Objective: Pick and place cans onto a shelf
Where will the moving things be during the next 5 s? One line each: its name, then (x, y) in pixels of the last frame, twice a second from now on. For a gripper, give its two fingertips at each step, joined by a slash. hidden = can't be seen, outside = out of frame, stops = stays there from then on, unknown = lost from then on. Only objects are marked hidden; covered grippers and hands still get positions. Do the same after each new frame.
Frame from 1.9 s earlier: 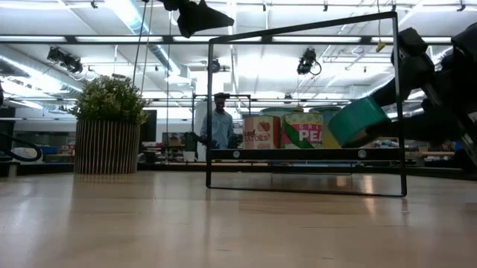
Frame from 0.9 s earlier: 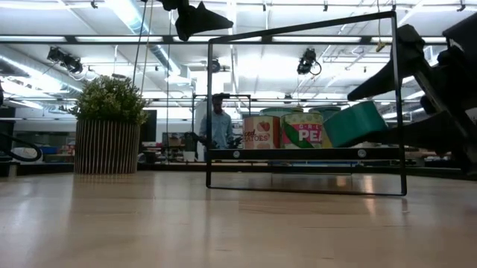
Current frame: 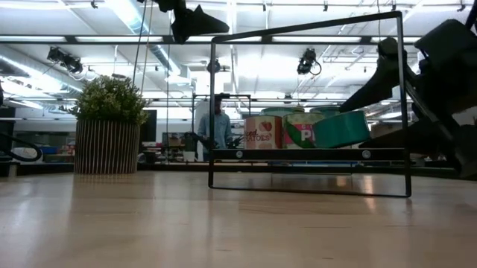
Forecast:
teal tuna can: (341, 130) (332, 126) (345, 134) (345, 134) (329, 135) (318, 136) (318, 136) (318, 136) (318, 136) (303, 137) (298, 137)
robot's left gripper: (230, 29)/outside (229, 30)/outside (229, 30)/outside (229, 31)/outside (228, 32)/outside (225, 37)/outside (225, 38)/(227, 0) stops
robot's right gripper: (360, 148)/(342, 112) (359, 131)/(338, 102) (370, 131)/(347, 102) (385, 127)/(357, 99) (346, 113)/(325, 89) (357, 116)/(334, 92) (353, 123)/(334, 104) (354, 122)/(348, 117) (356, 128)/(356, 128) (330, 139)/(329, 139) (333, 138)/(328, 135)

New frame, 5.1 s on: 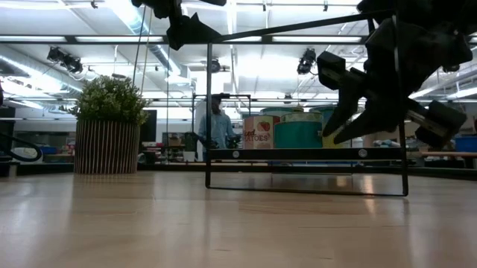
teal tuna can: (298, 137) (288, 137) (286, 137) (285, 137) (281, 137) (276, 138) (271, 138) stops
robot's left gripper: (224, 40)/(226, 4) (224, 48)/(227, 14) (225, 59)/(228, 24) (221, 57)/(225, 16) (218, 50)/(218, 4) (215, 53)/(214, 9) (214, 54)/(215, 9) (212, 59)/(214, 17) (220, 57)/(224, 30) (222, 66)/(239, 31) (235, 71)/(256, 43)
robot's right gripper: (334, 139)/(326, 133) (331, 138)/(314, 124) (321, 124)/(304, 110) (316, 117)/(300, 102) (305, 130)/(290, 116) (296, 128)/(284, 115) (302, 113)/(291, 101) (313, 97)/(302, 87) (321, 68)/(314, 62) (322, 57)/(316, 53) (334, 53)/(328, 49)

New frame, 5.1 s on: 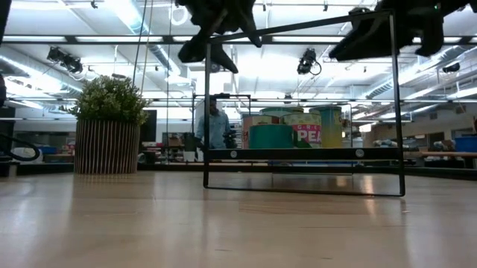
teal tuna can: (271, 138) (271, 138) (271, 138) (271, 138) (271, 138) (268, 138) (262, 138) (258, 138) stops
robot's left gripper: (236, 72)/(258, 46) (245, 69)/(268, 52) (262, 82)/(282, 71) (263, 105)/(282, 97) (271, 120)/(291, 112) (263, 133)/(284, 127) (246, 135)/(267, 130) (248, 130)/(268, 124) (252, 106)/(267, 100) (245, 82)/(246, 81) (245, 34)/(245, 34)
robot's right gripper: (337, 58)/(331, 55) (350, 66)/(343, 63) (366, 63)/(356, 61) (388, 50)/(372, 49) (393, 49)/(374, 48) (390, 48)/(372, 48) (390, 49)/(372, 48) (391, 50)/(372, 50) (392, 54)/(374, 53) (397, 26)/(379, 30) (404, 5)/(388, 13)

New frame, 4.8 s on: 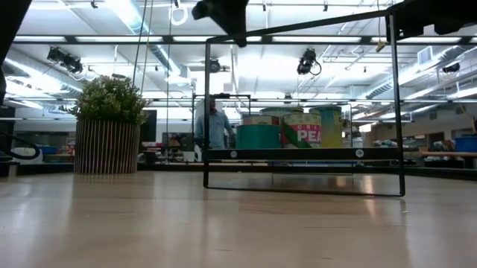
robot's left gripper: (242, 51)/(243, 51) (243, 20)/(243, 20) (214, 9)/(214, 9) outside (148, 8)/(148, 8) (125, 26)/(125, 26) (125, 38)/(124, 37) (125, 52)/(124, 51) stops
robot's right gripper: (404, 10)/(387, 16) outside/(395, 8) outside/(394, 3) (400, 5)/(390, 13) (395, 8)/(387, 15) (382, 29)/(378, 34) stops

